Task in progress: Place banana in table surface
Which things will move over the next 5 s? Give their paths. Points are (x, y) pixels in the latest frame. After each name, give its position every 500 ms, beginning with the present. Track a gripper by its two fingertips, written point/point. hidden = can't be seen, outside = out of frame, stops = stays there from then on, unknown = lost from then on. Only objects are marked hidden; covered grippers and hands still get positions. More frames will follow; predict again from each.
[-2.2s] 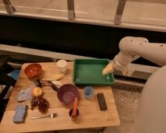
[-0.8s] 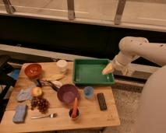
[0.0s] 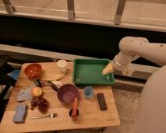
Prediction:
robot's right gripper: (106, 73)/(124, 74) (102, 74)/(120, 71) (84, 75)/(99, 67) (82, 75)/(96, 67) (73, 73)/(86, 64) (57, 70)/(69, 61) (56, 70)/(68, 61) (53, 76)/(64, 67) (51, 82)/(62, 74) (50, 82)/(62, 74) (50, 81)/(61, 73)

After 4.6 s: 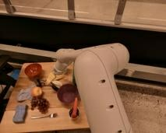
peach: (37, 92) (37, 92) (37, 92) (37, 92) (37, 92) (38, 92) (42, 89) (46, 88) (43, 88) (44, 88) (44, 88)
black-handled kitchen utensil: (47, 84) (47, 84) (47, 84) (47, 84) (47, 84) (47, 84) (48, 82) (49, 81) stops
robot's right gripper: (50, 82)/(61, 74) (50, 81)/(61, 73) (52, 81)/(63, 73) (53, 81)/(63, 73) (52, 81)/(63, 73) (53, 81)/(62, 75) (56, 79)/(59, 77) (57, 78)/(58, 78) stops

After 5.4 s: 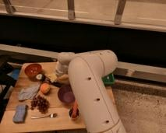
yellow banana: (57, 78) (57, 78) (57, 78) (57, 78) (57, 78) (57, 78) (57, 78) (57, 78) (57, 78) (57, 76) (57, 74)

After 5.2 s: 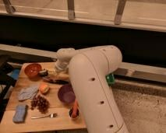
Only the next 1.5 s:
yellow banana: (57, 72) (56, 65) (56, 64) (53, 69)
robot's right gripper: (57, 75)/(58, 74) (58, 68)/(59, 68) (58, 67)/(59, 66) (56, 71)/(56, 71)

